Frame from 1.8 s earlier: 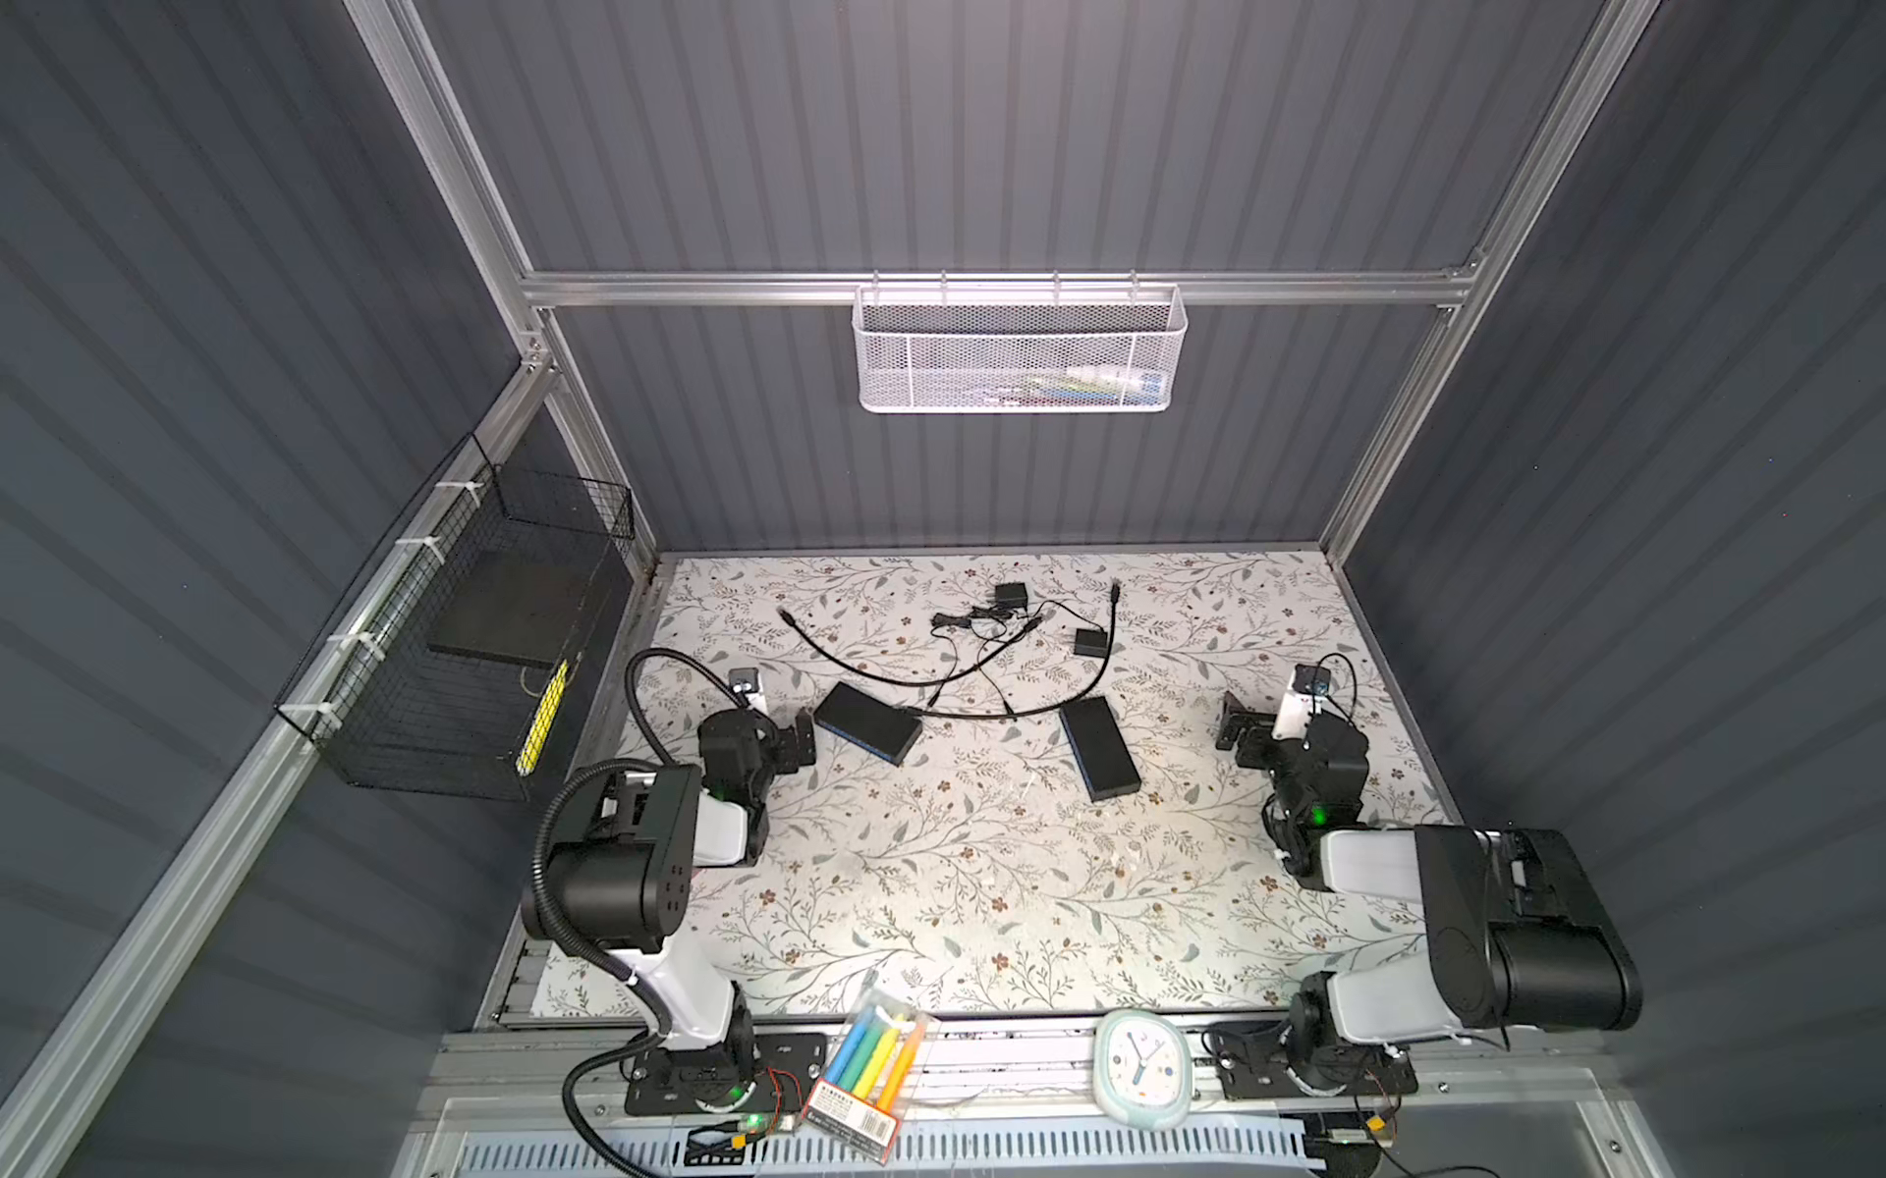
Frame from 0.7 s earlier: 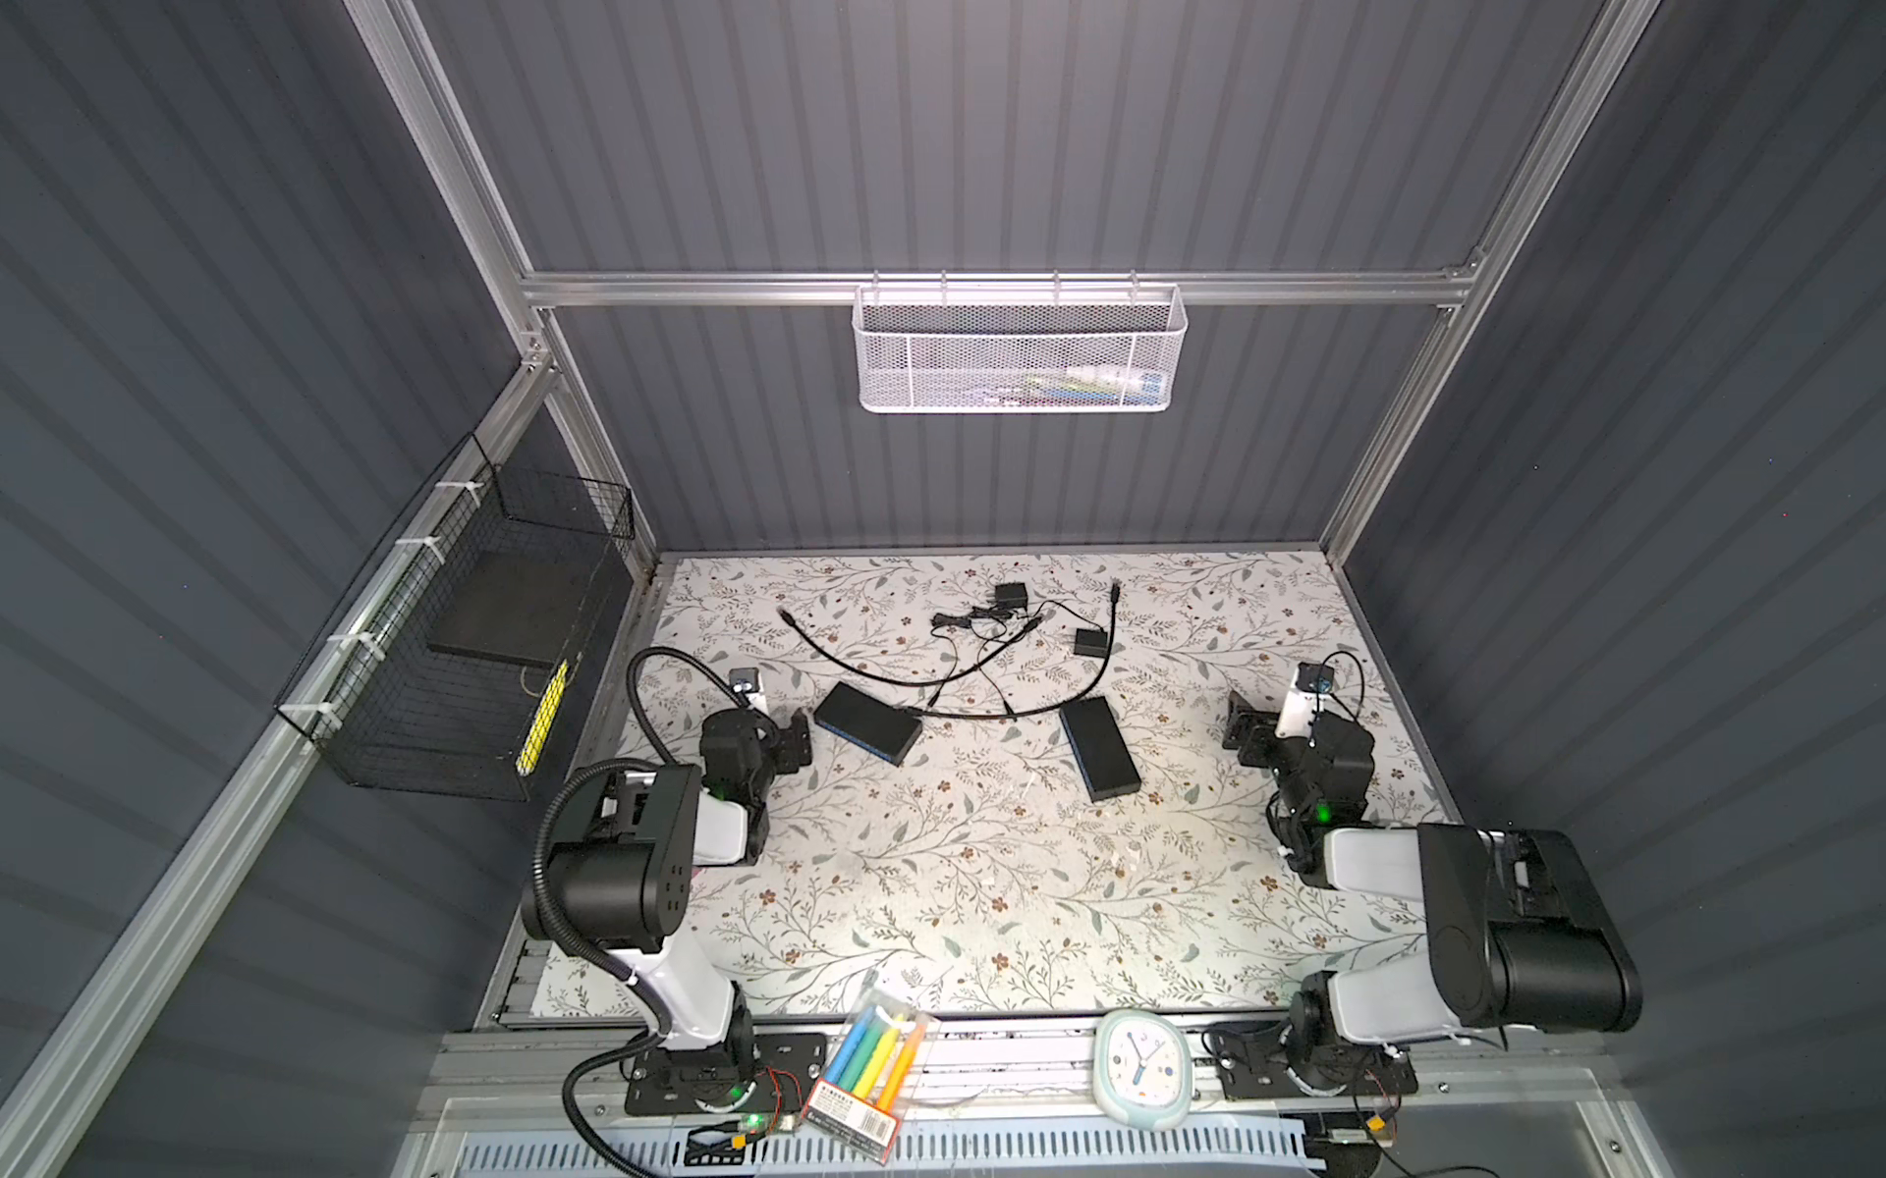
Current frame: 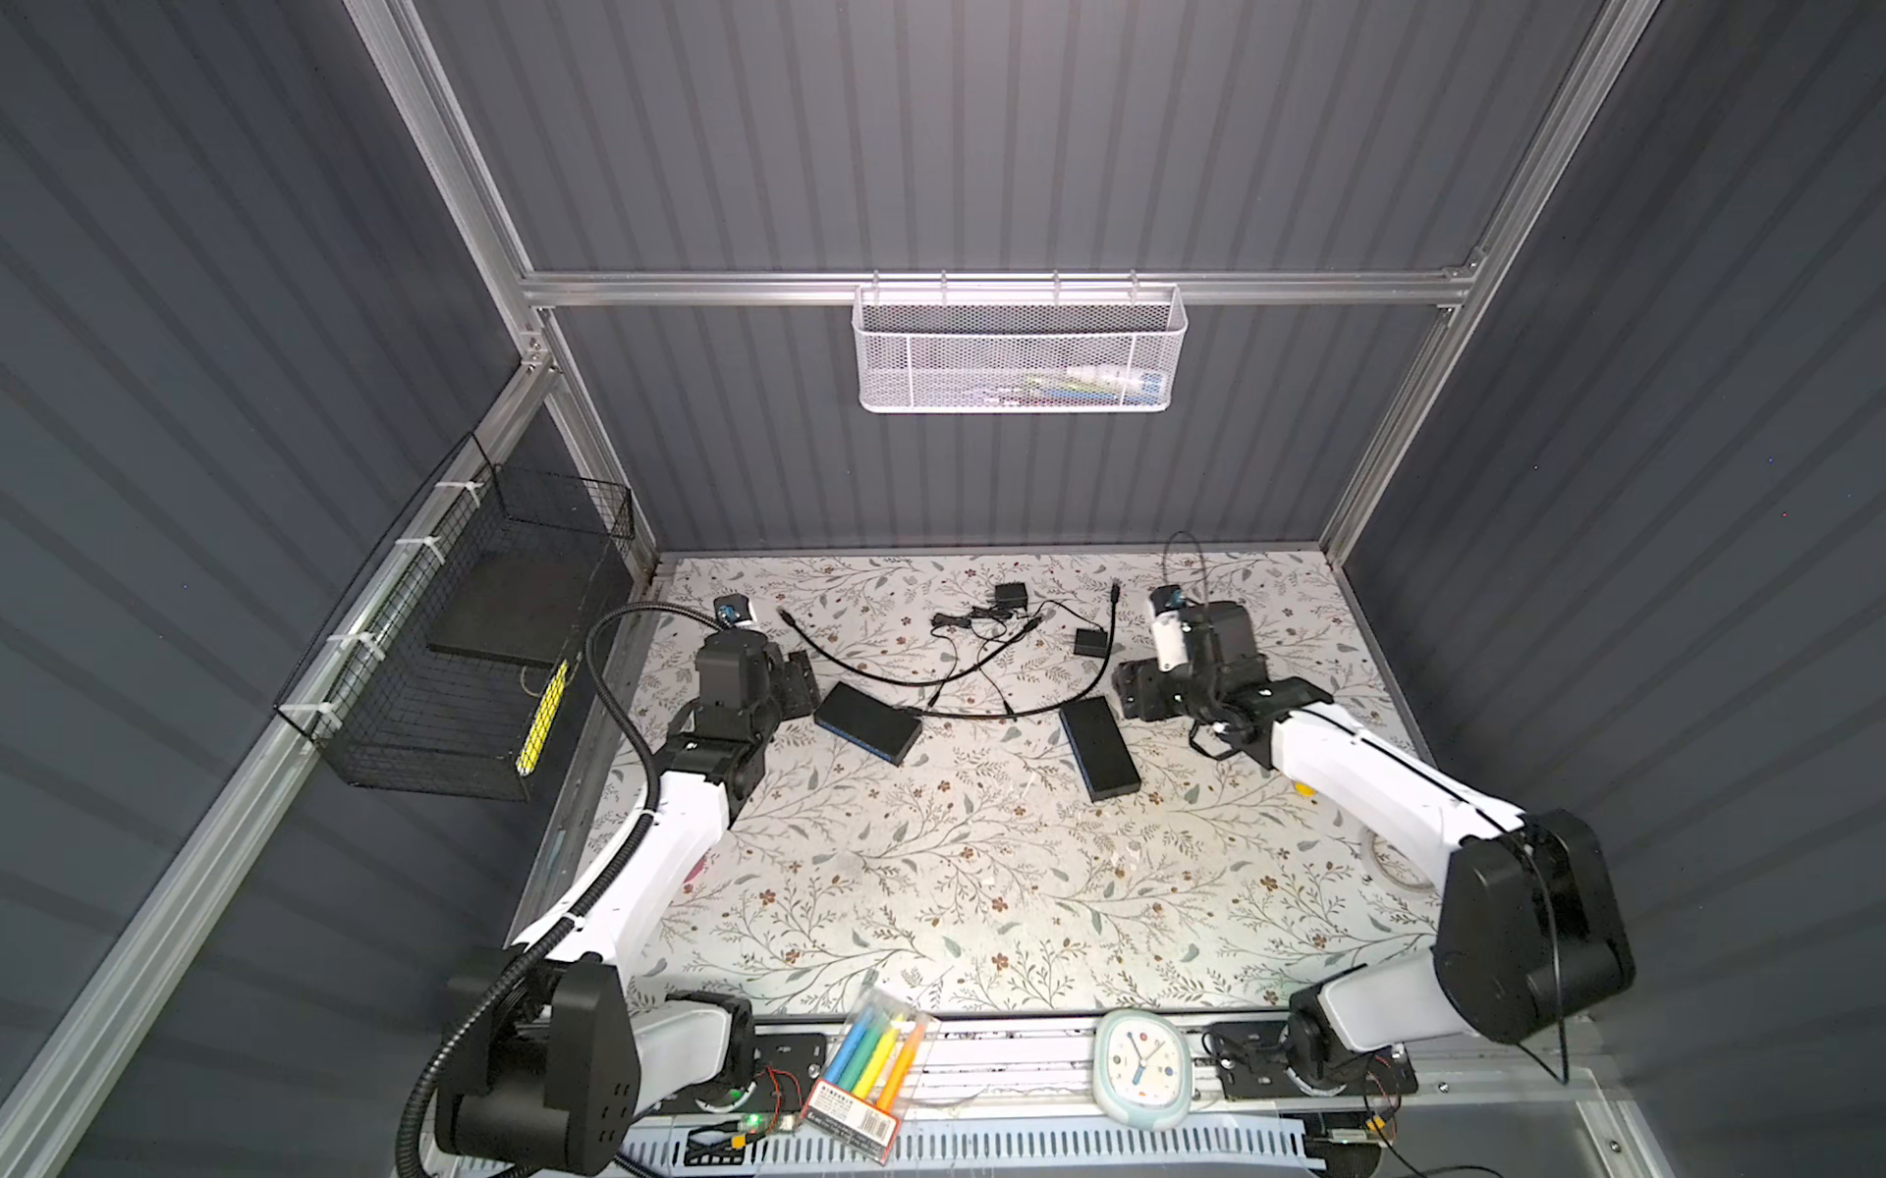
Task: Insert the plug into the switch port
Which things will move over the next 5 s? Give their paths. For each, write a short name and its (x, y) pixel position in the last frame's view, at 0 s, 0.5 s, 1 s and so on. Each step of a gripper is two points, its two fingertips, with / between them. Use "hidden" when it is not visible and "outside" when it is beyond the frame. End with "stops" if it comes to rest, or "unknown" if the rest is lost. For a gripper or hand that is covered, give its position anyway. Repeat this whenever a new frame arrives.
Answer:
black power adapter with cord and plug: (1087, 639) hidden hidden hidden hidden hidden (1112, 642) (1192, 696) hidden hidden hidden
robot's left gripper: (750, 668)/(801, 657) (772, 700)/(821, 686) (776, 705)/(824, 691) (777, 710)/(825, 697) (777, 710)/(825, 696) (784, 704)/(830, 690) (793, 700)/(837, 686) (815, 699)/(858, 688) (892, 706)/(935, 705) (1011, 753)/(1047, 759) (1052, 753)/(1079, 757)
robot's right gripper: (1120, 677)/(1171, 669) (1040, 665)/(1085, 658) (986, 680)/(1004, 675) (986, 682)/(992, 680) (995, 658)/(995, 658) (1026, 546)/(1026, 546) (1152, 424)/(1152, 424) (1309, 404)/(1309, 404) (1173, 684)/(1173, 684) (1126, 692)/(1126, 692) (1120, 692)/(1120, 692)

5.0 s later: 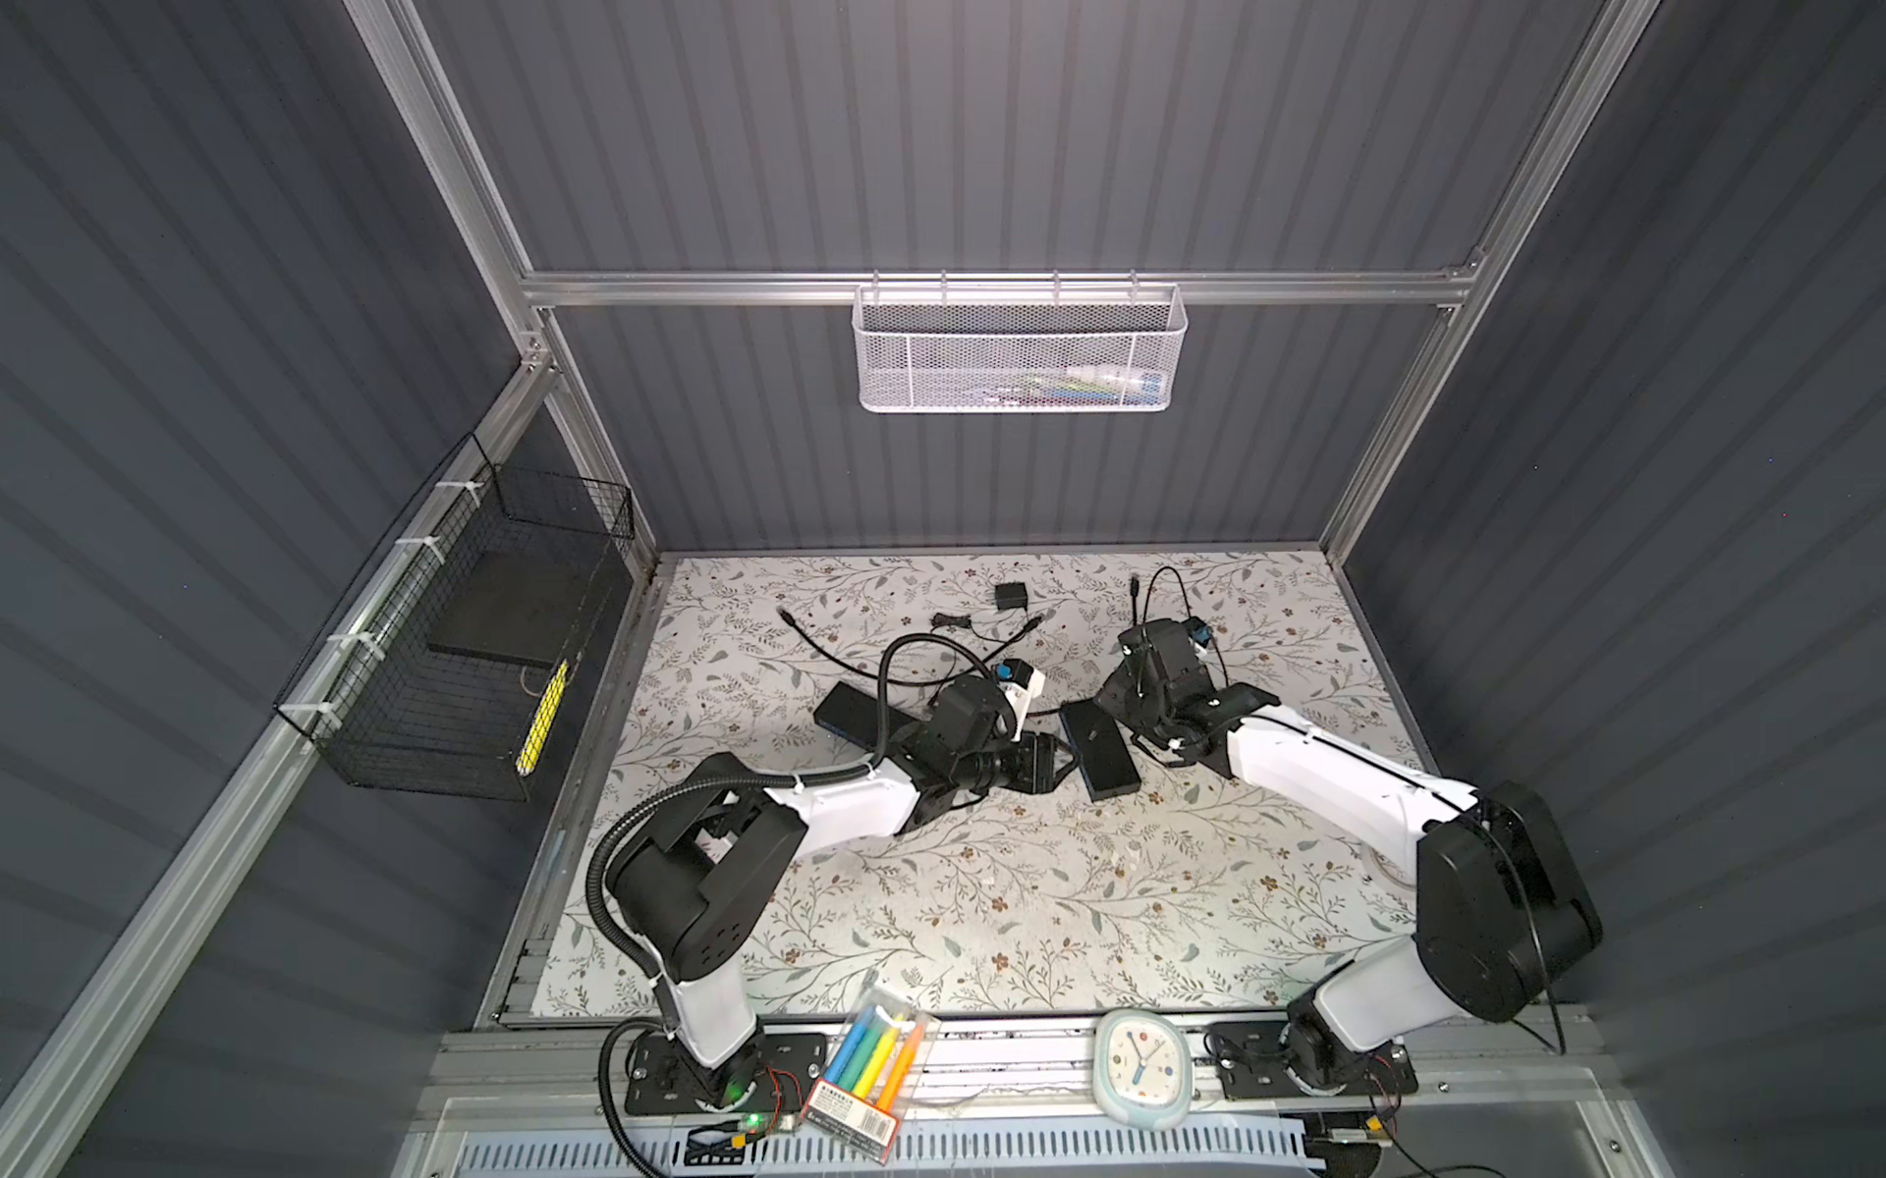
robot's left gripper: (1052, 753)/(1079, 757) (1074, 738)/(1088, 741) (1083, 740)/(1087, 741) (1077, 744)/(1078, 744) (1061, 721)/(1061, 722) (1054, 748)/(1055, 748) (1052, 758)/(1053, 758) (1053, 759)/(1053, 759) (1022, 725)/(1038, 737) (1004, 649)/(1032, 658) (1040, 664)/(1066, 673)
robot's right gripper: (1120, 692)/(1120, 692) (1114, 695)/(1114, 695) (1112, 695)/(1112, 695) (1122, 684)/(1153, 699) (1135, 717)/(1167, 702) (1105, 755)/(1121, 724) (1073, 766)/(1081, 739) (1067, 759)/(1069, 753) (1081, 754)/(1082, 752) (1117, 781)/(1118, 781) (1132, 841)/(1133, 841)

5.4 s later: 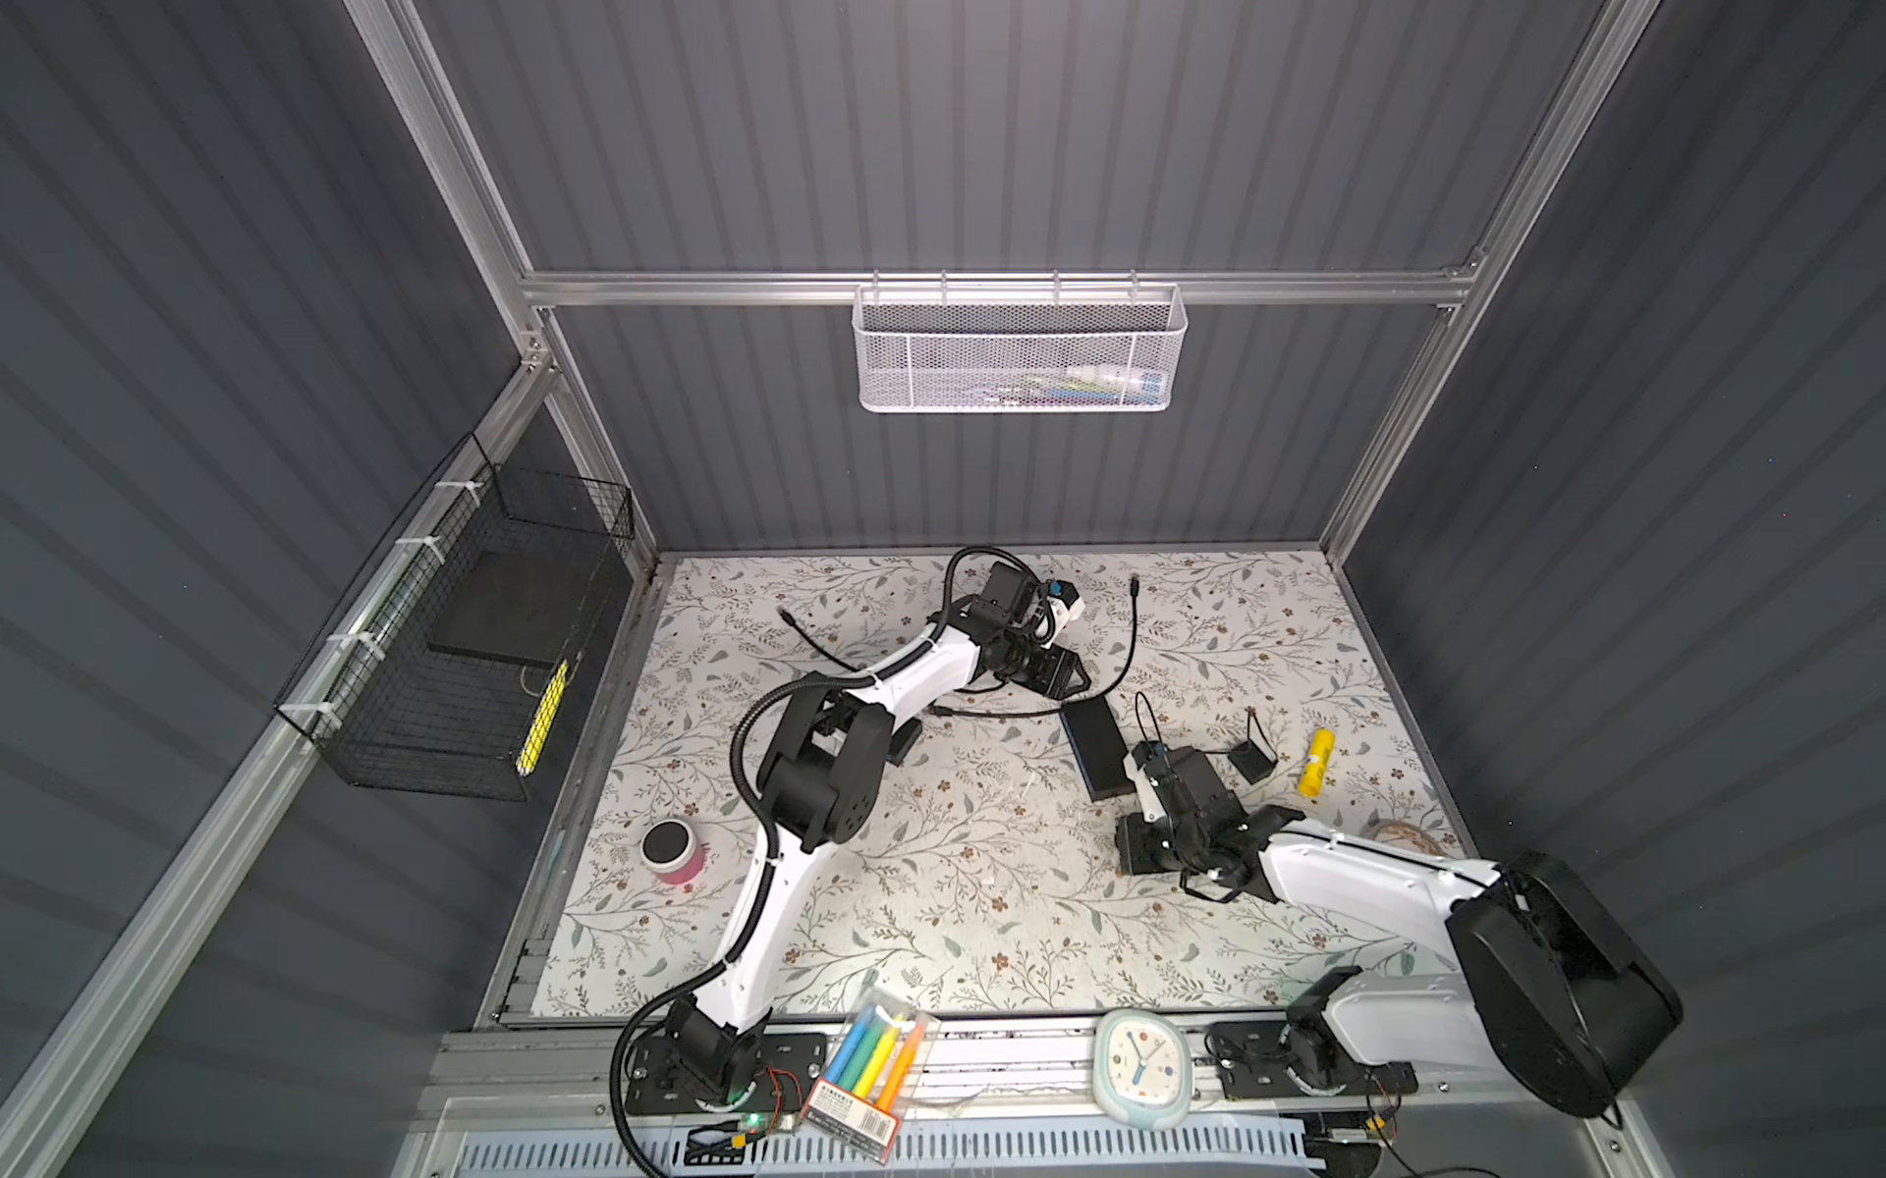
robot's left gripper: (1059, 672)/(1084, 681) (1068, 689)/(1090, 697) (1074, 693)/(1095, 702) (1082, 695)/(1100, 703) (1086, 696)/(1100, 703) (1089, 697)/(1101, 703) (1092, 695)/(1102, 700) (1094, 694)/(1103, 699) (1091, 697)/(1099, 702) (1083, 702)/(1091, 707) (1048, 708)/(1064, 714)
robot's right gripper: (1121, 842)/(1122, 842) (1119, 823)/(1121, 823) (1120, 822)/(1122, 822) (1119, 817)/(1120, 817) (1117, 814)/(1118, 814) (1118, 810)/(1119, 810) (1118, 805)/(1119, 805) (1118, 803)/(1119, 803) (1138, 799)/(1140, 798) (1134, 786)/(1142, 782) (1130, 786)/(1144, 775)

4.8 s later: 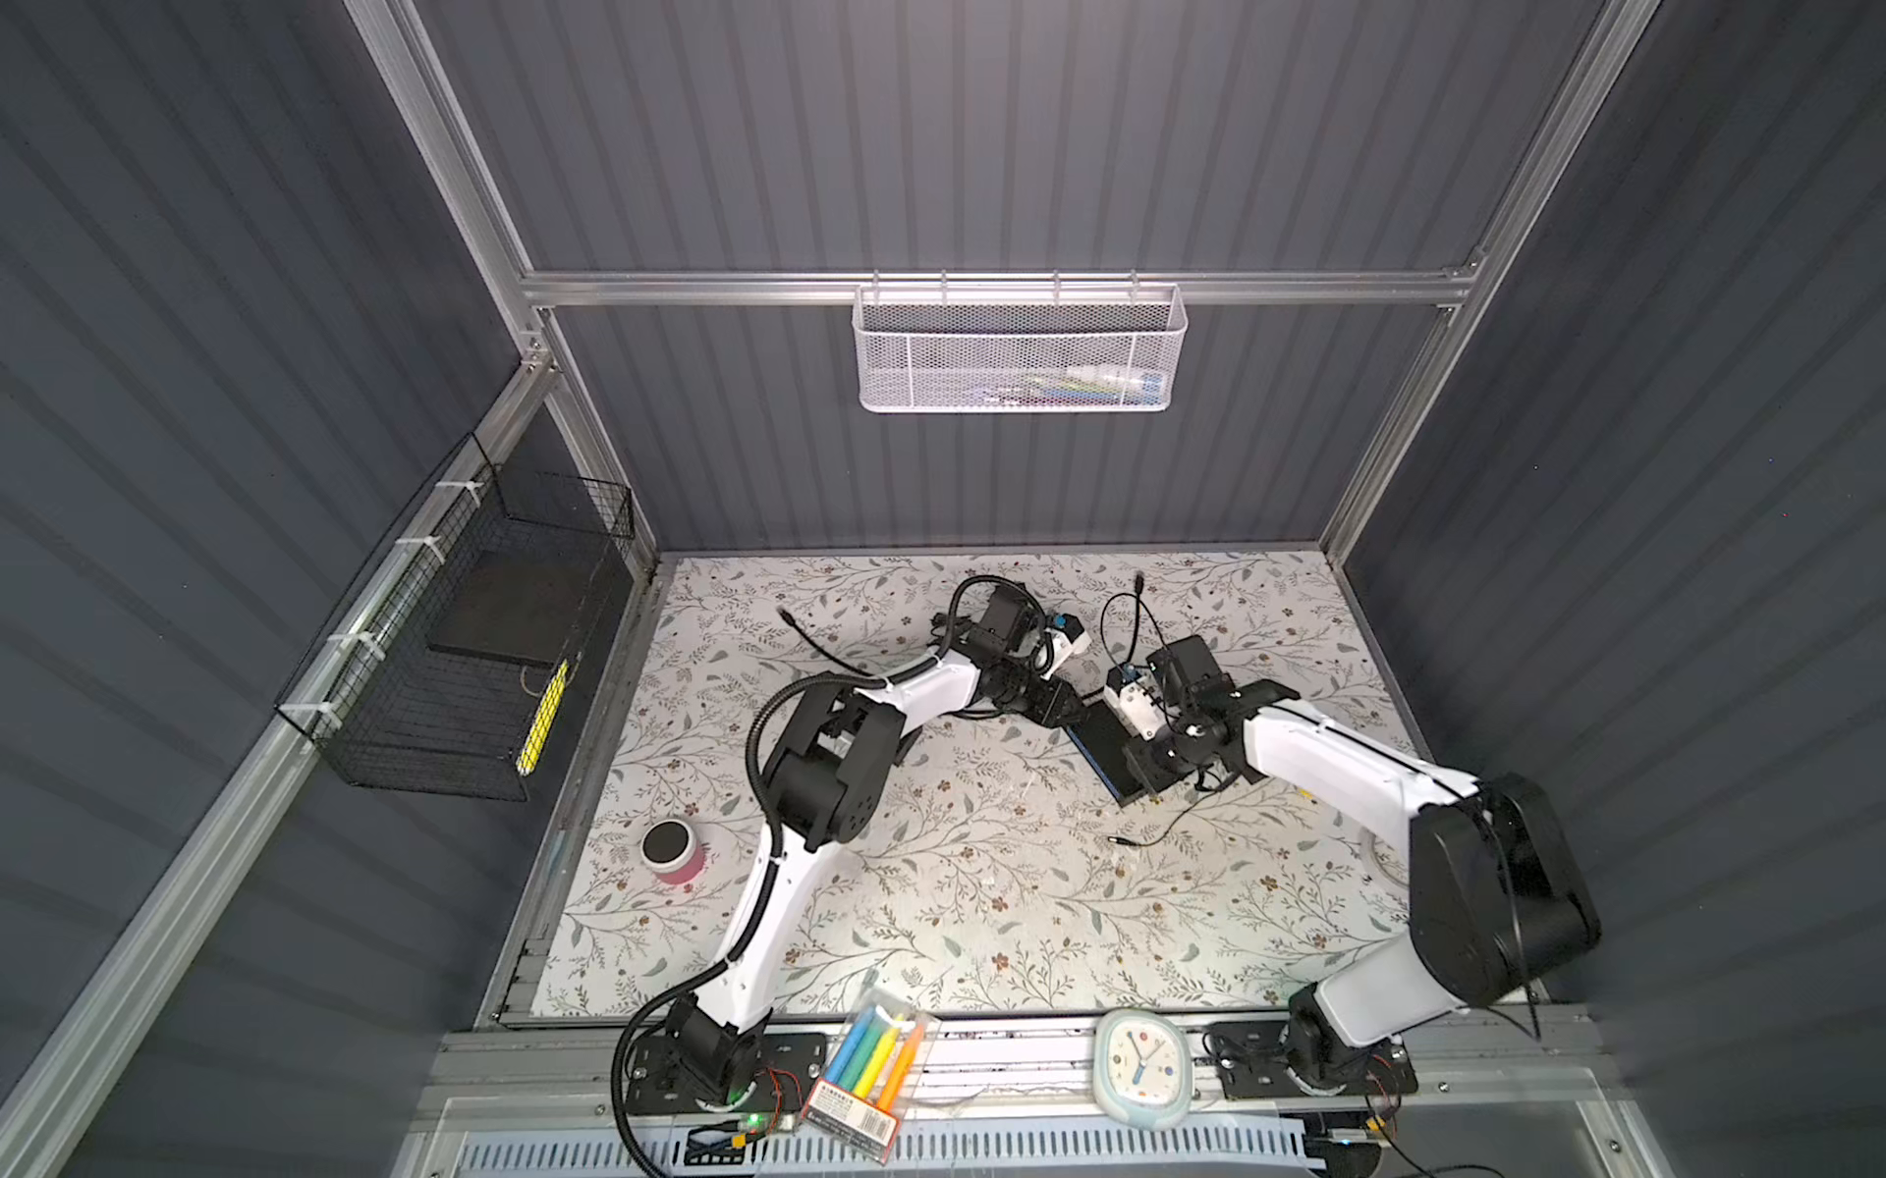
robot's left gripper: (1073, 709)/(1083, 714) (990, 653)/(1013, 657) (911, 630)/(937, 631) (909, 637)/(934, 638) (912, 644)/(936, 644) (912, 649)/(935, 649) (919, 662)/(940, 662) (925, 682)/(944, 681) (925, 685)/(944, 684) (926, 685)/(945, 684) (1008, 712)/(1023, 711)
robot's right gripper: (1130, 771)/(1144, 763) (1141, 853)/(1151, 835) (1130, 862)/(1137, 846) (1124, 847)/(1131, 828) (1121, 843)/(1129, 820) (1113, 834)/(1116, 822) (1108, 830)/(1108, 830) (1105, 846)/(1112, 828) (1100, 843)/(1105, 825) (1099, 833)/(1099, 832) (1113, 792)/(1113, 792)

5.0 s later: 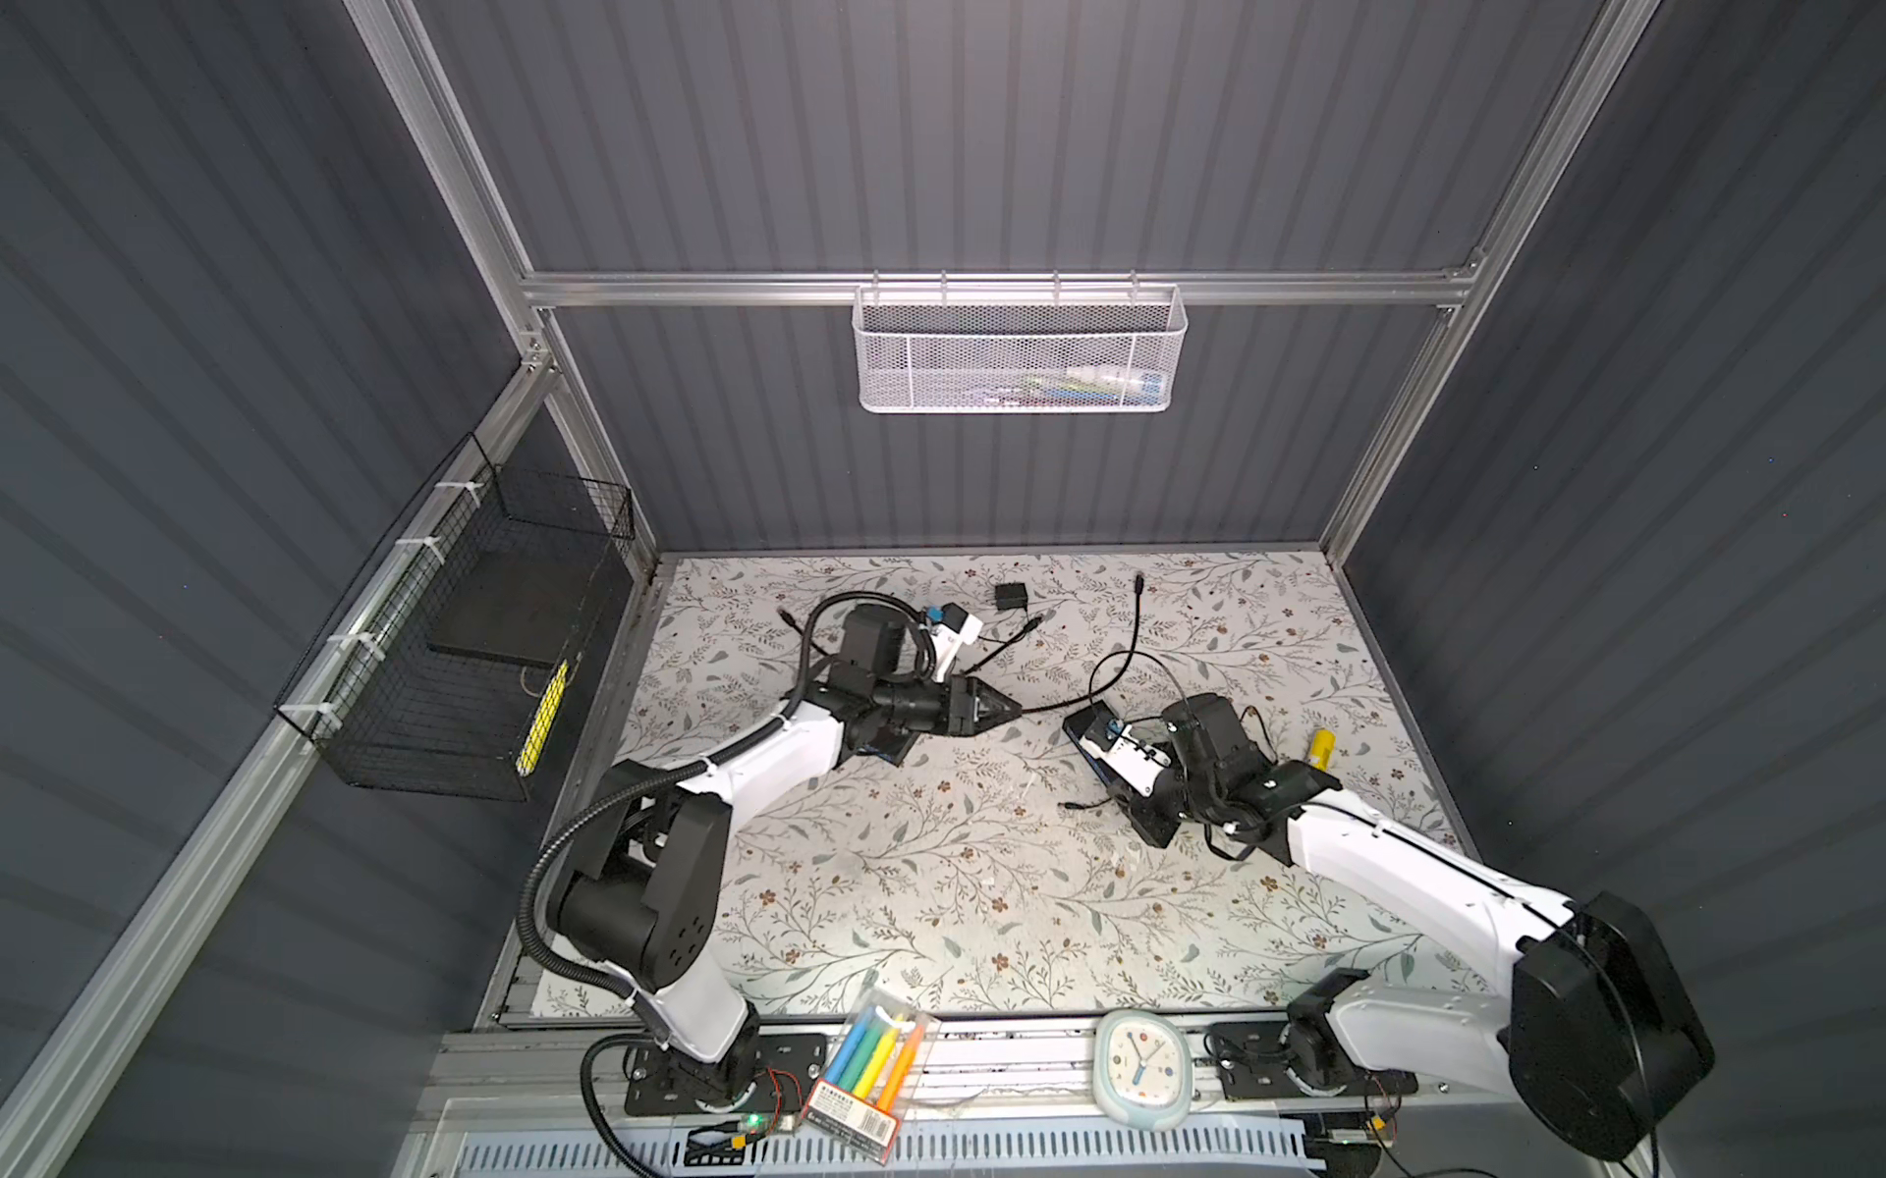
black power adapter with cord and plug: (1241, 751) (1239, 750) (1221, 741) (1205, 737) stops
robot's left gripper: (999, 708)/(1015, 708) (994, 714)/(1007, 711) (942, 712)/(955, 708) (923, 711)/(936, 707) (921, 711)/(934, 707) (1028, 732)/(1041, 731) (1080, 765)/(1092, 766) (1089, 765)/(1097, 765) (1096, 766)/(1098, 765) stops
robot's right gripper: (1111, 793)/(1111, 793) (1101, 803)/(1110, 782) (1080, 813)/(1085, 784) (1076, 823)/(1081, 793) (1085, 801)/(1085, 800) (1107, 784)/(1107, 783) stops

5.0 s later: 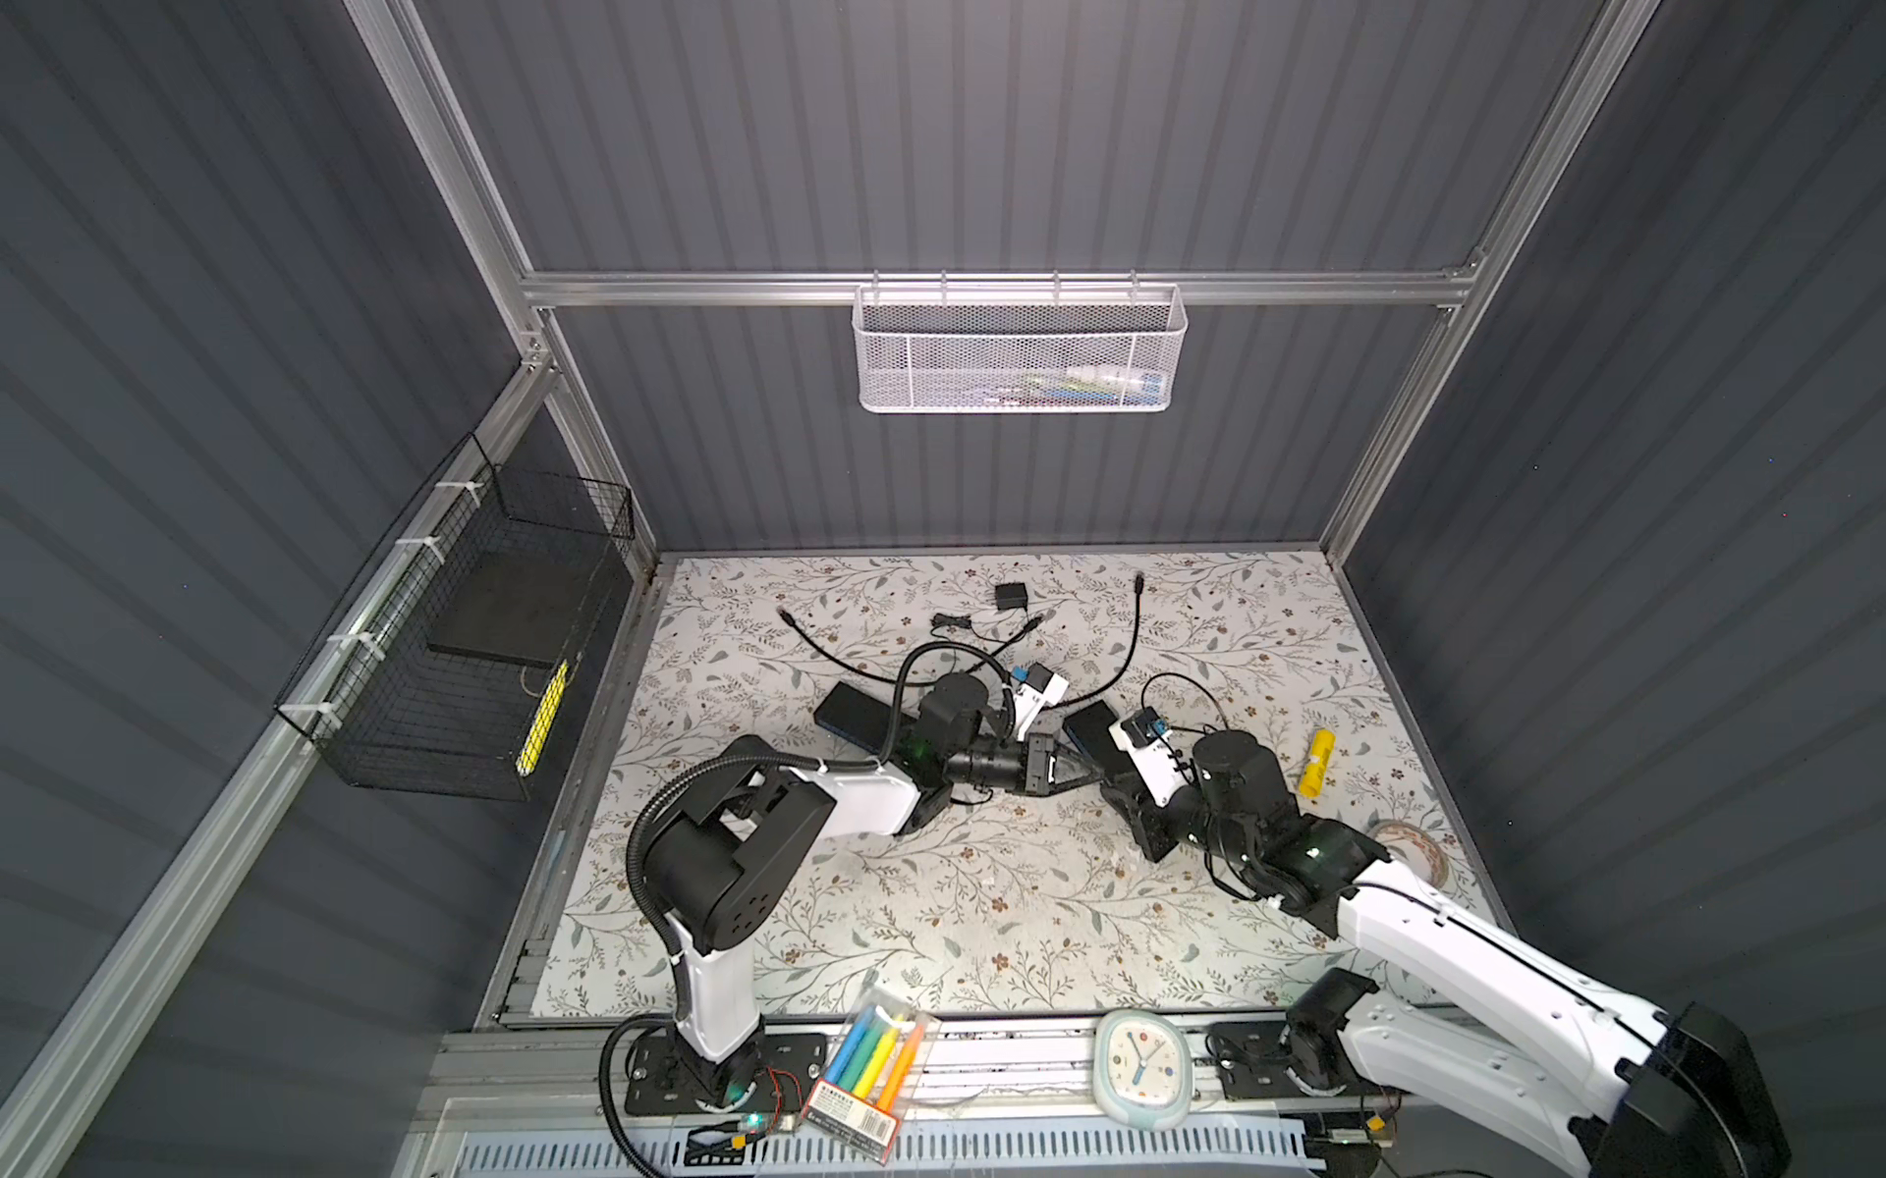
robot's left gripper: (1103, 774)/(1103, 774) (1103, 773)/(1103, 773) (1042, 706)/(1055, 704) (1047, 635)/(1064, 633) (1040, 687)/(1056, 683) (1074, 705)/(1089, 703) (1086, 710)/(1100, 709) stops
robot's right gripper: (1104, 791)/(1116, 782) (1104, 788)/(1107, 786) (1138, 781)/(1140, 780) (1156, 814)/(1158, 813) stops

